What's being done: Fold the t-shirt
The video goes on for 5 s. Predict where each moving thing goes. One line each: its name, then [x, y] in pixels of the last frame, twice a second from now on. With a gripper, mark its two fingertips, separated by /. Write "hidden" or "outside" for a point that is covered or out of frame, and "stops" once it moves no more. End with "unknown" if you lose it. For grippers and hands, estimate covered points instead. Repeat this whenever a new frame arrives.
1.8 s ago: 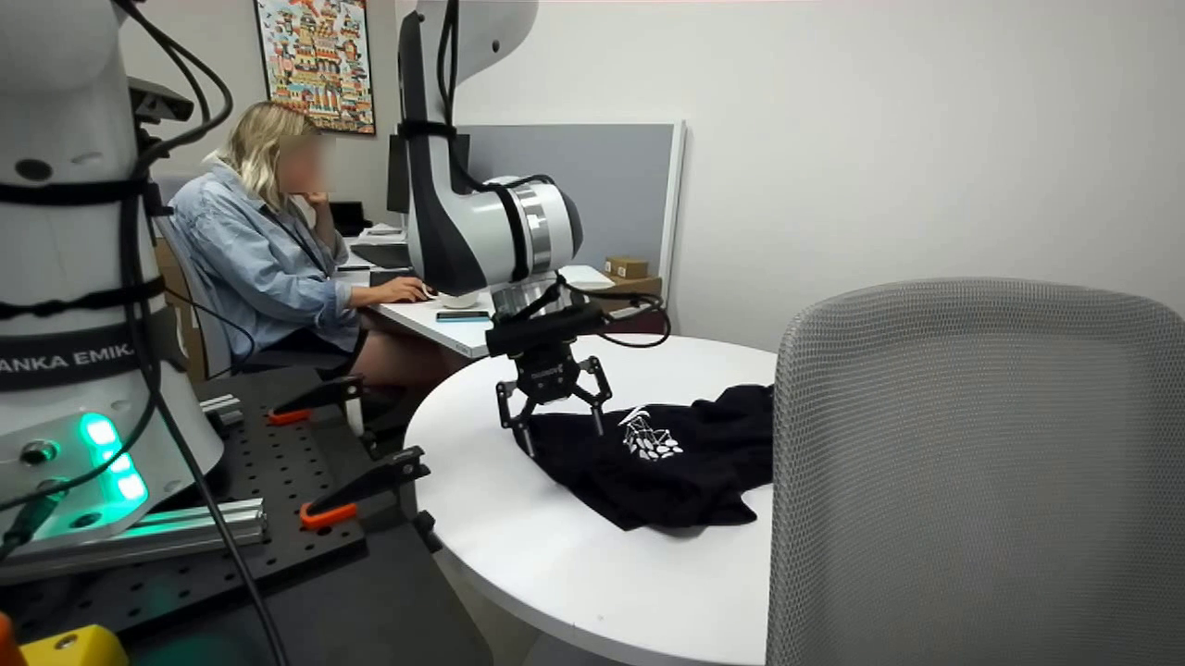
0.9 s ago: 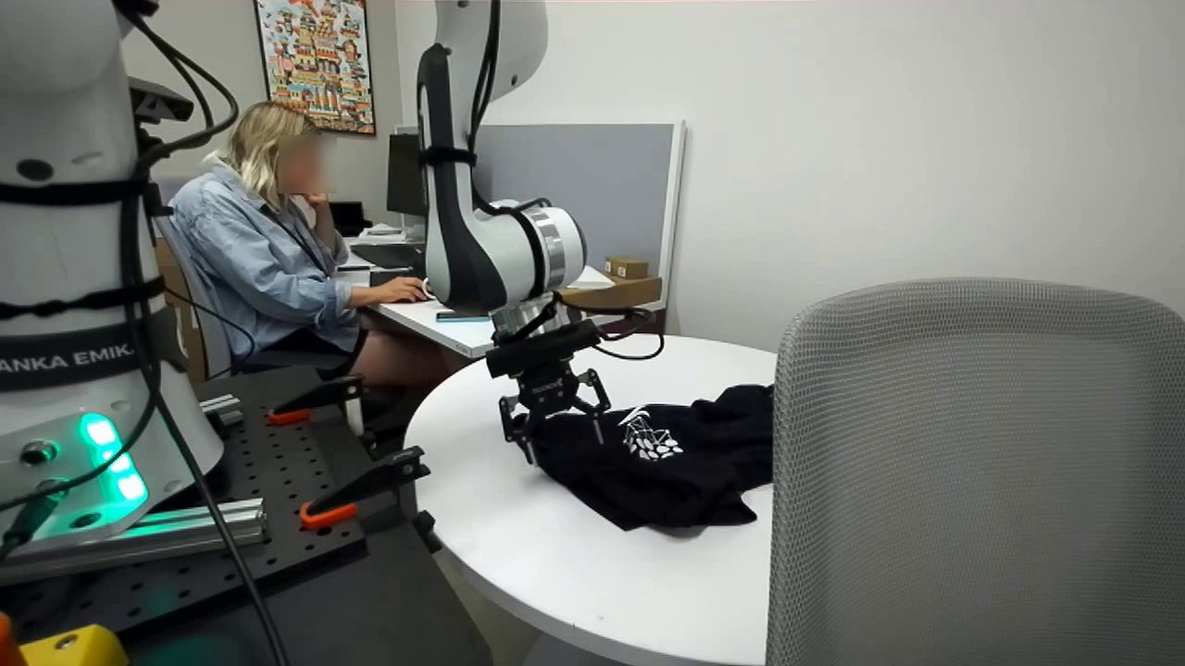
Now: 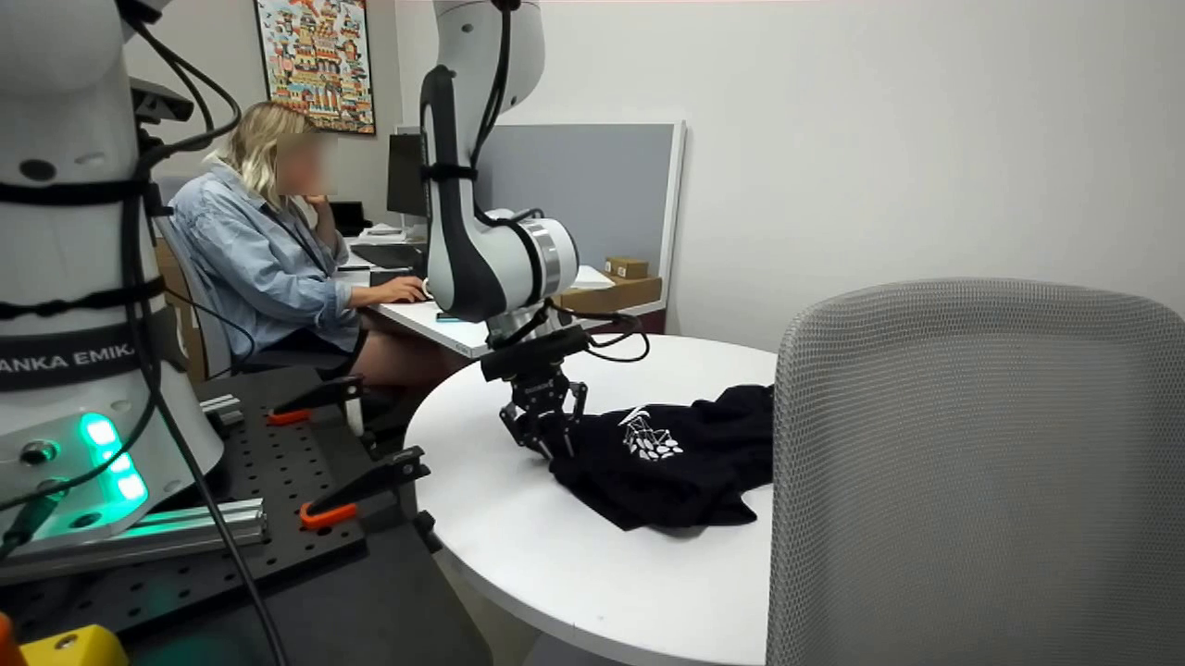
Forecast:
black t-shirt: [674, 457] [666, 453] [652, 424] [630, 368] [625, 300] [619, 247] [632, 227] [643, 208] [645, 194] [668, 188] [722, 194]
gripper: [572, 455]/[553, 462] [554, 451]/[551, 451] [566, 358]/[564, 358] [585, 254]/[583, 254] [608, 153]/[606, 153] [620, 91]/[618, 92] [642, 32]/[639, 32] outside outside outside outside

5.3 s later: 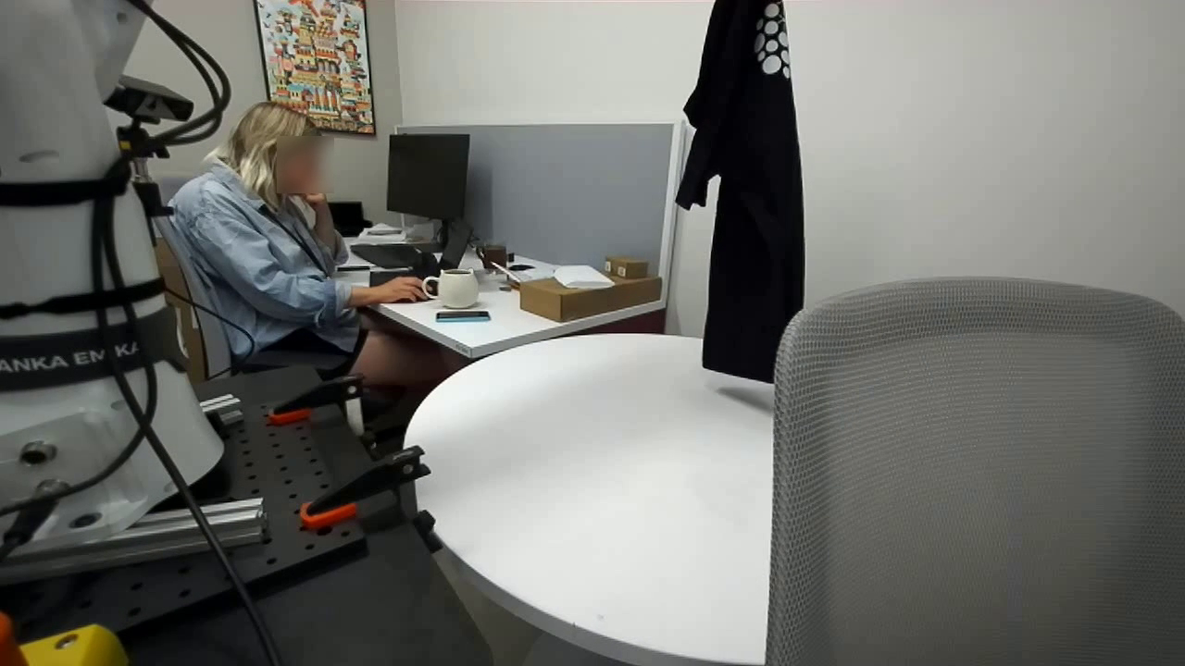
black t-shirt: [752, 196] [693, 249] [635, 302] [590, 289] [536, 248] [513, 197] [475, 163] [473, 162] [541, 228] [609, 293] [657, 326]
gripper: outside [700, 68]/[697, 68] [618, 166]/[615, 165] [558, 154]/[555, 153] [511, 94]/[509, 94] [524, 10]/[521, 10] outside outside [578, 39]/[576, 39] [669, 147]/[667, 147] [753, 181]/[751, 180]

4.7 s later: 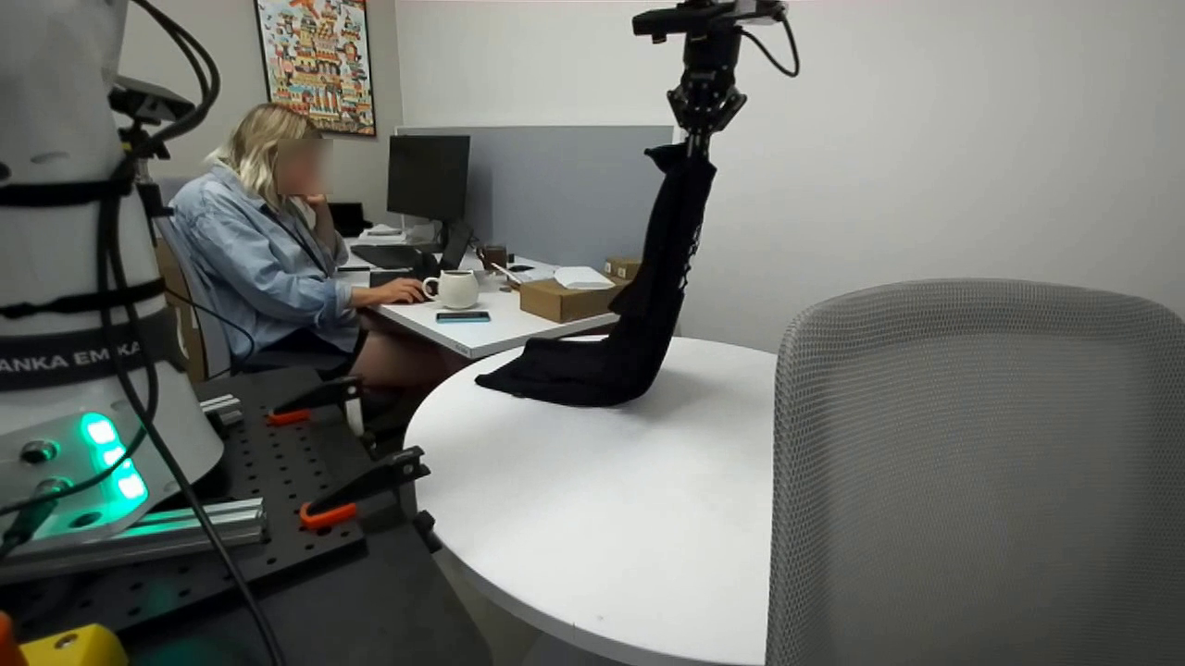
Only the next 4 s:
black t-shirt: [631, 314] [667, 332] [668, 346] [645, 351] [612, 364] [609, 387] stops
gripper: [699, 163]/[696, 163] [770, 187]/[767, 187] [747, 203]/[745, 203] [664, 212]/[662, 212] [595, 250]/[593, 249] [562, 277]/[550, 272] [561, 275]/[534, 260] [585, 249]/[548, 236] [643, 195]/[596, 192]

